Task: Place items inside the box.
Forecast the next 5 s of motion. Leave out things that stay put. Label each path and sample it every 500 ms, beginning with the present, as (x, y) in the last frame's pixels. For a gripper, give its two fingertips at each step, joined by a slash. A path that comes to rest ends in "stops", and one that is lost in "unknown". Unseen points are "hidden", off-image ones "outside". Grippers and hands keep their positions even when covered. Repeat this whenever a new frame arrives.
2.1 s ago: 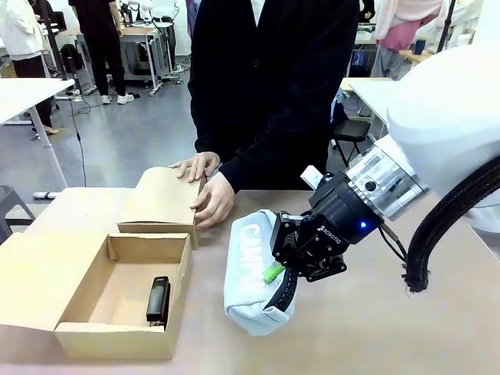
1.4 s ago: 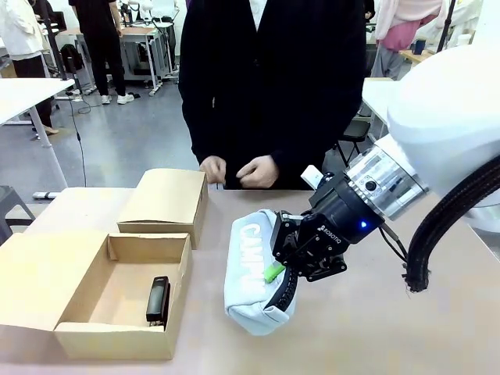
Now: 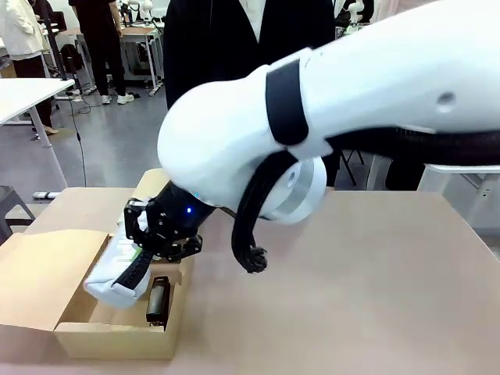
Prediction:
light blue zippered pencil case: (124, 262) (130, 271) (123, 280) (124, 283) (126, 286) stops
robot's right gripper: (135, 262)/(131, 260) (143, 268)/(139, 266) (125, 276)/(120, 275) (120, 285)/(115, 285) (124, 293)/(119, 292) (126, 298)/(121, 297) (142, 296)/(104, 294) (143, 291)/(104, 289) (149, 272)/(101, 265) (211, 246)/(171, 217) (273, 286)/(246, 245)

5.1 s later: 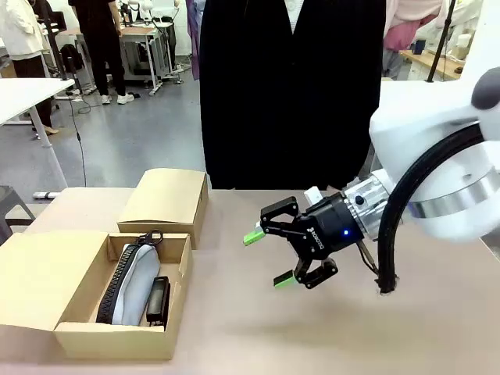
robot's left gripper: outside outside outside outside outside outside outside (8, 199)/(15, 178) (5, 198)/(9, 171) outside/(3, 187) outside
robot's right gripper: (271, 286)/(244, 245) (282, 257)/(261, 213) (400, 188)/(407, 135) (483, 192)/outside (477, 190)/(498, 140) stops

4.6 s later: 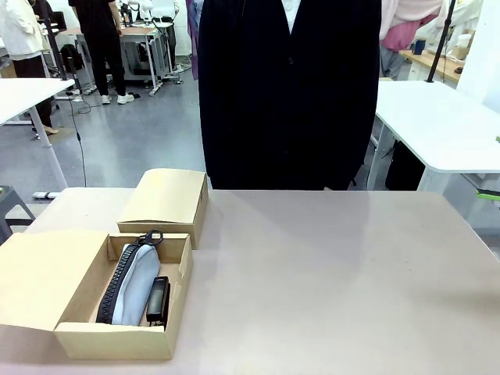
cardboard box with hinged lid: (98, 292) (98, 292) (98, 292) (98, 288) (98, 285) (98, 275) (114, 276) (124, 281) (126, 286) (127, 290) (127, 292)
robot's left gripper: outside outside outside (16, 305)/(37, 269) (31, 289)/(53, 253) (46, 259)/(64, 222) (51, 238)/(68, 200) (47, 223)/(65, 182) (68, 230)/(89, 191) (116, 223)/(124, 189) (144, 270)/(159, 235)

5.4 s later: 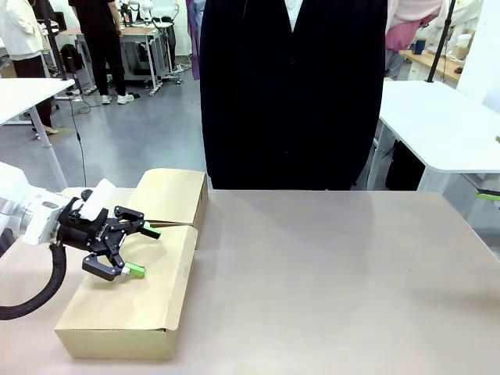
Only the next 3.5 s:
robot's left gripper: (148, 271)/(163, 235) (139, 248)/(149, 217) (138, 245)/(147, 215) (137, 242)/(146, 213) (135, 240)/(144, 212) (96, 203)/(112, 193) (59, 165)/(72, 185) (60, 160)/(73, 179)

